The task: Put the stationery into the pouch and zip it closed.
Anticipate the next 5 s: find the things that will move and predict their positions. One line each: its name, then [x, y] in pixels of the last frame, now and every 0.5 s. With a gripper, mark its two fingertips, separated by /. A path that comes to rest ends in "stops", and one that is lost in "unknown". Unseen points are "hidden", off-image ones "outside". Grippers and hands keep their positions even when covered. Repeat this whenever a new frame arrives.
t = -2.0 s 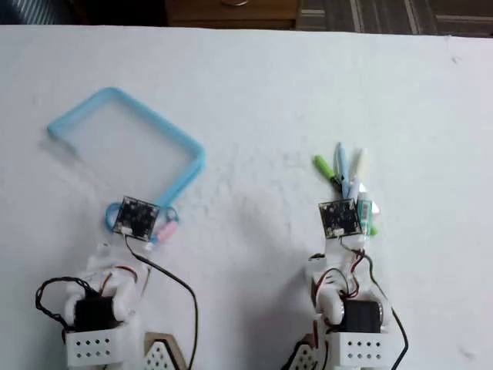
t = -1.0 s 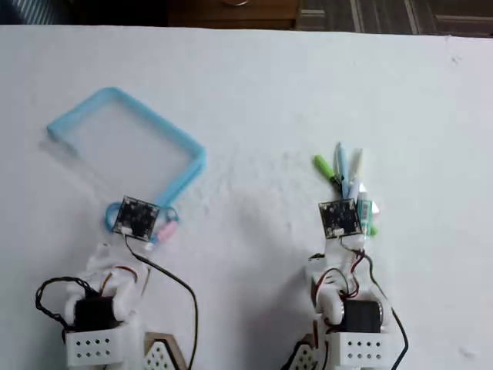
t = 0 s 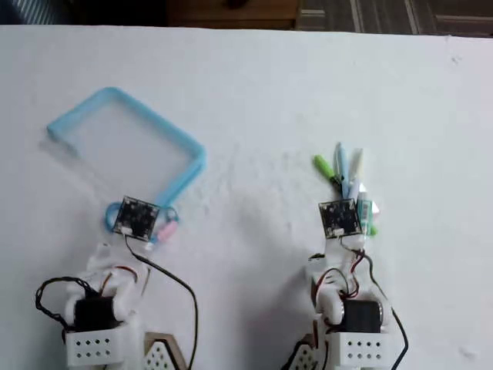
left gripper: [128, 234]/[121, 232] [128, 234]/[121, 232] [128, 234]/[121, 232] [131, 234]/[124, 232] [116, 212]/[106, 210] [112, 172]/[98, 169] [154, 178]/[130, 160] [175, 192]/[148, 169] [179, 194]/[157, 173] [176, 196]/[159, 180] [143, 214]/[122, 199]
right gripper: [317, 255]/[325, 254] [317, 255]/[325, 254] [317, 255]/[325, 254] [317, 255]/[325, 254] [304, 239]/[314, 237] [296, 221]/[305, 218] [294, 216]/[306, 213] [287, 220]/[308, 212] [273, 226]/[299, 214] [270, 226]/[295, 213] [244, 230]/[268, 217]

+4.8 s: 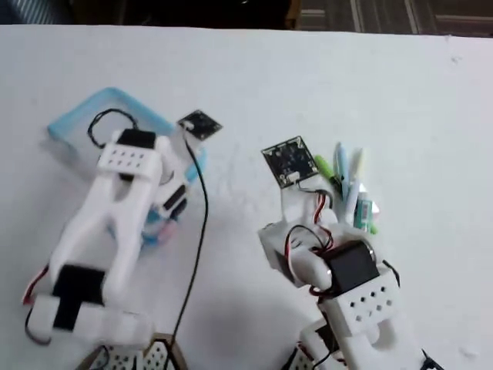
clear zip pouch with blue trim: [128, 148] [128, 148] [128, 148] [128, 148] [128, 148] [128, 147] [132, 143] [141, 132] [176, 161] [194, 186] [192, 194]
left gripper: [179, 212]/[159, 193] [88, 216]/[67, 209] [35, 219]/[11, 220] [35, 220]/[12, 223] [35, 220]/[12, 223] [35, 220]/[12, 223] [40, 213]/[15, 216] [50, 198]/[21, 198] [50, 184]/[13, 185] [84, 161]/[35, 158] [108, 111]/[48, 99]
right gripper: [270, 226]/[295, 213] [206, 235]/[228, 223] [163, 239]/[184, 228] [160, 233]/[179, 224] [166, 228]/[180, 221] [170, 225]/[180, 221] [171, 207]/[178, 203] [166, 165]/[174, 161] [162, 138]/[171, 133] [170, 129]/[178, 124] [176, 135]/[185, 130]

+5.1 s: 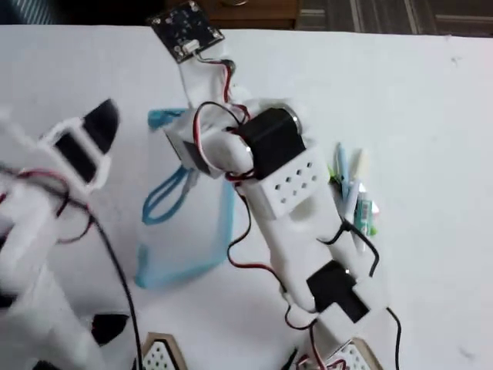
clear zip pouch with blue trim: [191, 196] [197, 191] [191, 193] [184, 198] [178, 211] [187, 219] [206, 207] [205, 217] [199, 234] [195, 244] [192, 243]
left gripper: [112, 100]/[49, 86] [137, 95]/[82, 89] [159, 103]/[110, 106] [153, 112]/[119, 115] [142, 120]/[129, 120] [154, 130]/[147, 128] [159, 136]/[151, 134] [155, 140]/[142, 138] [150, 144]/[130, 143] [144, 167]/[121, 163] [137, 196]/[109, 190]
right gripper: [177, 136]/[186, 131] [185, 148]/[193, 143] [178, 157]/[186, 151] [174, 159]/[183, 153] [173, 160]/[182, 154] [204, 141]/[212, 136] [263, 119]/[272, 114] [289, 128]/[303, 122] [304, 146]/[327, 137] [278, 170]/[304, 159] [211, 191]/[235, 178]

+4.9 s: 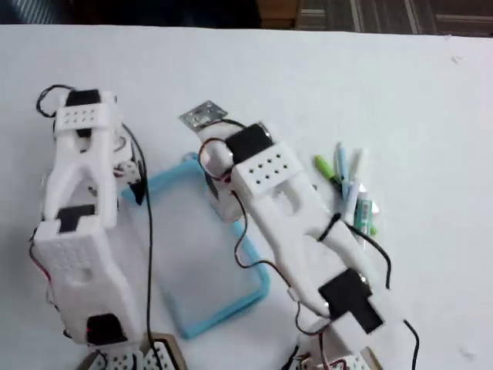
clear zip pouch with blue trim: [195, 244] [185, 242] [177, 240] [177, 240] [177, 239] [179, 219] [192, 166] [220, 132] [239, 108] stops
left gripper: [141, 203]/[116, 194] [124, 176]/[89, 178] [108, 153]/[63, 165] [92, 158]/[50, 169] [94, 161]/[52, 172] [89, 156]/[45, 165] [85, 128]/[38, 135] [103, 95]/[52, 95] [142, 57]/[91, 53] [202, 32]/[160, 29] [213, 48]/[185, 43]
right gripper: [214, 194]/[237, 182] [204, 181]/[228, 168] [194, 168]/[219, 155] [190, 163]/[212, 152] [194, 153]/[207, 145] [199, 129]/[206, 125] [209, 92]/[217, 87] [246, 87]/[254, 83] [271, 84]/[280, 80] stops

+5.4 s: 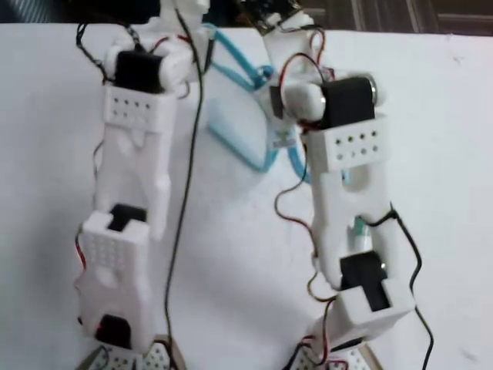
light blue pen: [344, 183] hidden hidden [344, 183] hidden hidden hidden hidden [335, 151] [324, 175] [317, 190]
green and white glue stick: [363, 221] [363, 221] hidden hidden hidden [404, 254] [425, 276] [451, 304] [467, 321] stops
right gripper: [267, 83]/[276, 79] [282, 81]/[291, 78] [318, 100]/[337, 99] [347, 119]/[374, 120] [347, 139]/[369, 140] [347, 158]/[365, 159] [346, 147]/[361, 148] [345, 128]/[356, 129] [339, 95]/[348, 95] [325, 39]/[335, 38] [292, 11]/[301, 8]

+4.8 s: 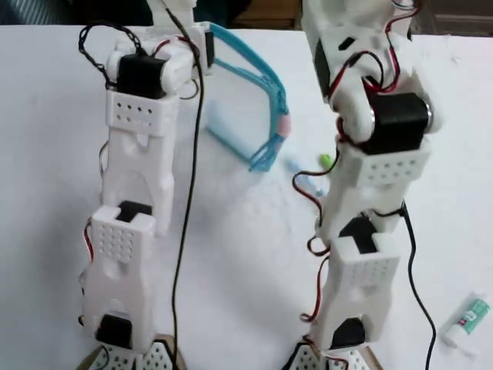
light blue pen: [317, 190] hidden hidden [334, 184] [334, 184] [334, 184] [334, 184] [332, 184] [330, 184] stops
pastel yellow and lilac pen: hidden [243, 37] [235, 54] [237, 96] [245, 127] stops
right gripper: [317, 6]/[327, 4] [254, 19]/[263, 15] [233, 28]/[245, 22] [253, 26]/[273, 19] [316, 69]/[341, 64] [320, 155]/[345, 144] [319, 168]/[340, 154] [319, 162]/[338, 149] [319, 149]/[339, 138] [317, 147]/[337, 137] [314, 162]/[332, 150]

